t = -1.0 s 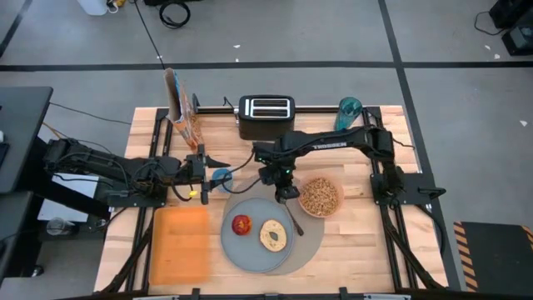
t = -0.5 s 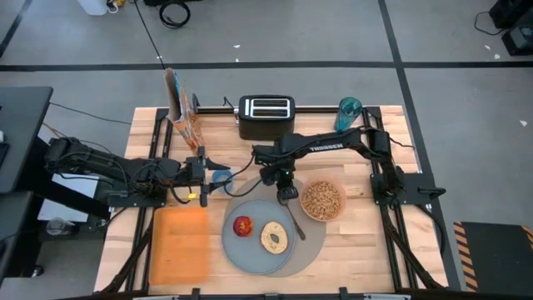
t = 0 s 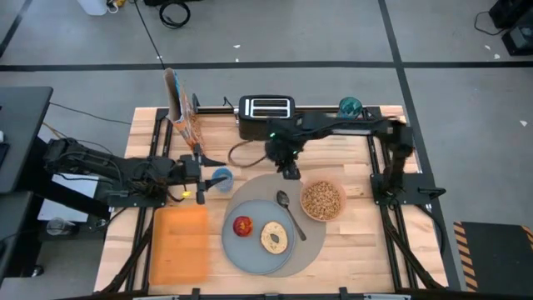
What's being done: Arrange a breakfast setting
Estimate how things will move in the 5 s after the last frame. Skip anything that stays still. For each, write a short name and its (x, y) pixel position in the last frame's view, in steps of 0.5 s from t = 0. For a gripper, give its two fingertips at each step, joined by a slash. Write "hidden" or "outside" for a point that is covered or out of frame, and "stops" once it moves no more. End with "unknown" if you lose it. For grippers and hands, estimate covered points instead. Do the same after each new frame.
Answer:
robot's left gripper: (227, 165)/(228, 178) (219, 171)/(220, 183) (213, 181)/(212, 193) (210, 167)/(210, 179) (204, 165)/(205, 177) (203, 175)/(202, 184) (207, 173)/(207, 181) stops
robot's right gripper: (278, 176)/(276, 169) (292, 160)/(292, 152) (312, 167)/(313, 160) (330, 161)/(331, 154) (335, 160)/(336, 153) (337, 156)/(338, 150) stops

